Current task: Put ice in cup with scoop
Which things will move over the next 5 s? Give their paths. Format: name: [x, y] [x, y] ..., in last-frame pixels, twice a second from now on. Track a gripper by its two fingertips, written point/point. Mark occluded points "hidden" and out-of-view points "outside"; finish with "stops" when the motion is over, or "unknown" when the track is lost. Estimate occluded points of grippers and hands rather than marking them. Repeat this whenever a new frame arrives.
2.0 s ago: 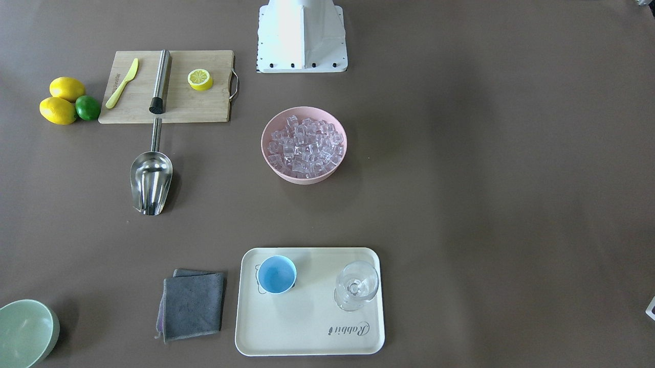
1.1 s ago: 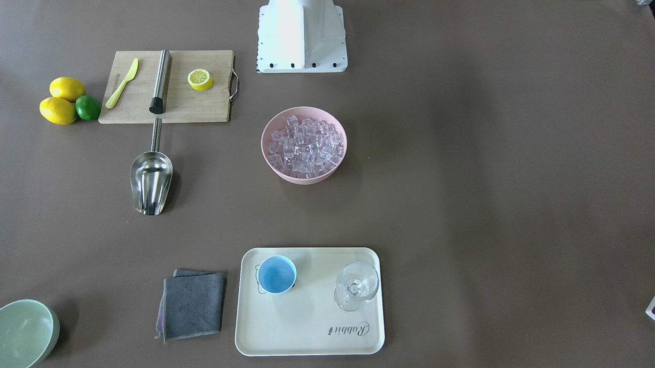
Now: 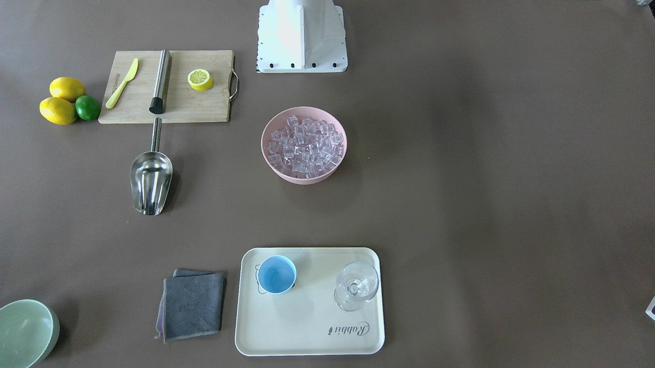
metal scoop: [152, 176] [152, 176] [152, 176] [152, 176] [152, 176] [152, 176] [151, 176] [150, 176] [149, 175] [137, 172] [117, 171]
robot's left gripper: outside outside outside outside/[616, 122] [601, 152]/[565, 128] [567, 157]/[535, 129] [529, 155]/[502, 126] [471, 151]/[451, 122] [433, 144]/[420, 115] [415, 151]/[405, 121] [391, 155]/[384, 125]
robot's right gripper: outside [94, 138]/[53, 143] [159, 130]/[121, 131] [168, 131]/[131, 132] [172, 135]/[136, 135] [173, 134]/[141, 133] [169, 134]/[150, 133] [168, 134]/[150, 133] [162, 133]/[154, 133] [147, 125]/[139, 126] [95, 139]/[85, 142]

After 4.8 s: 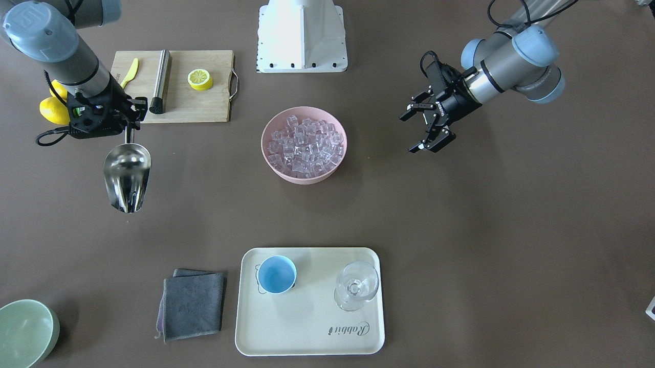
metal scoop: [127, 170] [106, 172] [93, 167] [94, 151] [151, 135] [208, 119] [249, 105] [254, 98] [259, 99] [265, 104] [270, 110]
robot's left gripper: [401, 151]/[393, 122] [383, 162]/[376, 132] [372, 172]/[365, 142] [364, 176]/[358, 146] [359, 175]/[353, 145] stops
robot's right gripper: [122, 132]/[112, 133] [76, 142]/[65, 146] [61, 115]/[52, 121] [67, 108]/[57, 114] [142, 91]/[136, 98] [195, 76]/[189, 83] [208, 55]/[202, 62] [215, 49]/[209, 56] [218, 55]/[212, 62] [228, 62]/[224, 69] [229, 69]/[225, 76]

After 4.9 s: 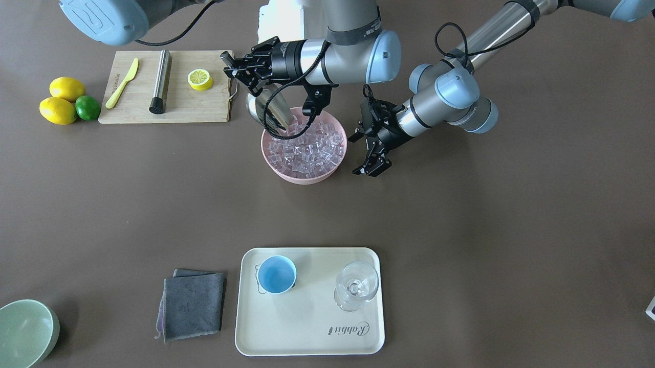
metal scoop: [269, 108] [271, 116] [274, 123] [276, 127] [277, 130] [279, 132] [280, 129] [281, 125] [284, 122] stops
clear ice cube: [324, 127] [325, 127] [327, 127] [329, 127] [327, 121] [327, 115] [329, 113] [334, 110] [341, 105] [347, 100] [349, 99]
clear ice cube: [333, 134] [333, 134] [333, 134] [335, 134] [334, 128] [334, 123] [337, 119] [340, 115] [343, 113] [346, 111] hidden
robot's right gripper: [230, 67]/[226, 75] [228, 77]/[224, 85] [234, 90]/[230, 97] [236, 101]/[233, 108] [229, 109]/[227, 116] [228, 116]/[226, 123] [233, 120]/[232, 127] [227, 117]/[226, 125] [231, 122]/[231, 129] [235, 119]/[236, 127] [230, 124]/[232, 131]

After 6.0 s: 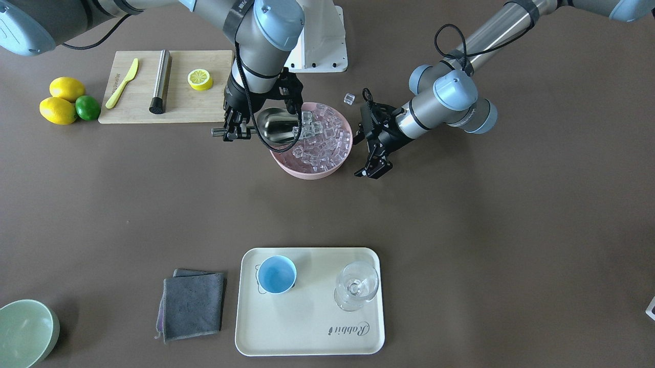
metal scoop: [278, 127] [272, 142] [266, 156] [257, 166] [246, 176] [233, 189] [246, 196] [260, 204] [273, 210] [276, 205] [279, 205]
robot's left gripper: [358, 176]/[352, 146] [358, 176]/[353, 146] [357, 175]/[352, 146] [363, 172]/[357, 142] [380, 159]/[373, 129] [424, 147]/[411, 117] [506, 152]/[481, 125] [574, 151]/[539, 131] [621, 140]/[583, 125] [654, 126]/[616, 117] outside/[628, 113]
robot's right gripper: [225, 136]/[227, 143] [216, 143]/[216, 151] [212, 143]/[209, 151] [213, 150]/[206, 155] [218, 151]/[209, 155] [217, 154]/[207, 156] [228, 152]/[219, 154] [248, 153]/[238, 154] [286, 152]/[276, 152] [291, 145]/[282, 144] [298, 149]/[289, 147]

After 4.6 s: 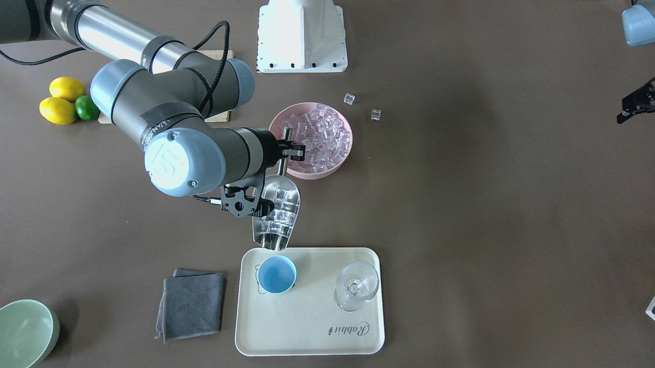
metal scoop: [277, 203] [279, 205] [282, 207] [282, 207] [282, 205] [281, 205] [279, 205] [256, 201] [209, 192] [164, 184] [161, 178]
robot's left gripper: outside/[619, 116] outside/[633, 113] outside/[654, 112] outside outside stops
robot's right gripper: [293, 145]/[284, 144] [300, 149]/[290, 148] [303, 148]/[293, 146] [304, 146]/[295, 144] [304, 144]/[294, 142] [302, 145]/[293, 143] [301, 146]/[291, 144] [286, 148]/[277, 146] [223, 139]/[215, 138] [168, 122]/[160, 122] [161, 115]/[152, 115]

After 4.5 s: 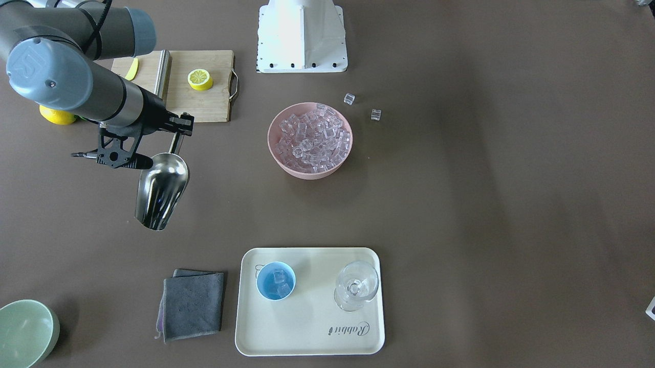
metal scoop: [164, 184] [161, 179] [158, 173] [156, 168] [156, 173] [156, 178] stops
robot's right gripper: [170, 123]/[161, 122] [161, 114]/[152, 115] [163, 120]/[154, 120] [164, 125]/[156, 126] [164, 130]/[156, 131] [166, 138]/[158, 138] [171, 138]/[151, 139] [170, 140]/[133, 141] [109, 154]/[66, 156] outside outside

